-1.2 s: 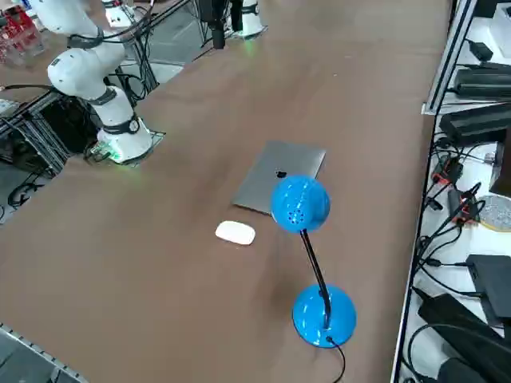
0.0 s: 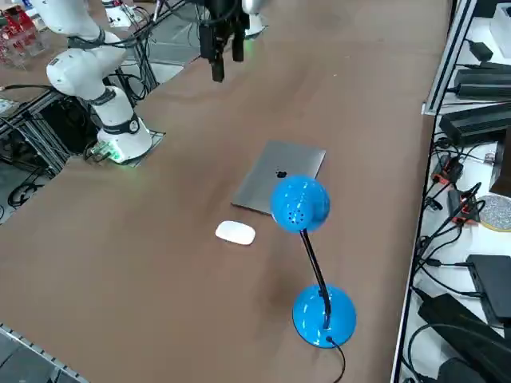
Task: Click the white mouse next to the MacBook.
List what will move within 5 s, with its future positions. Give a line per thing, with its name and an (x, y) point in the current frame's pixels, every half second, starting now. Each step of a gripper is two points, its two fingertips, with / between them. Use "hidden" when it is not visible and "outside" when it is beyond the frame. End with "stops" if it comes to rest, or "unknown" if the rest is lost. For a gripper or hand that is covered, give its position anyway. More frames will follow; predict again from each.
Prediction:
gripper: (218, 82)/(238, 63) (218, 129)/(233, 110) (217, 166)/(223, 156) (219, 184)/(219, 183) (218, 200)/(219, 200) (221, 209)/(221, 208) (221, 213)/(221, 213) (224, 220)/(224, 220) (224, 221)/(225, 221) (226, 220)/(226, 219) (224, 203)/(231, 191)

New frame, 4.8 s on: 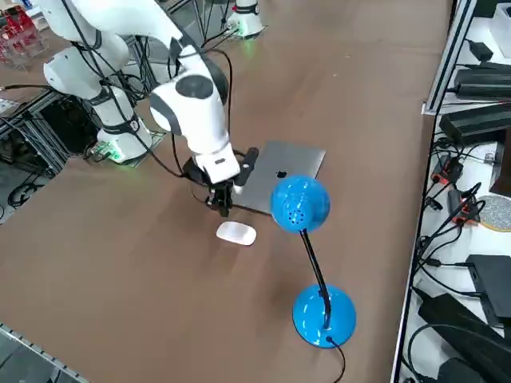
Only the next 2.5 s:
gripper: (226, 214)/(228, 209) (226, 184)/(238, 164) (224, 123)/(242, 101) (224, 70)/(245, 51) (221, 49)/(241, 31) (223, 44)/(242, 27)

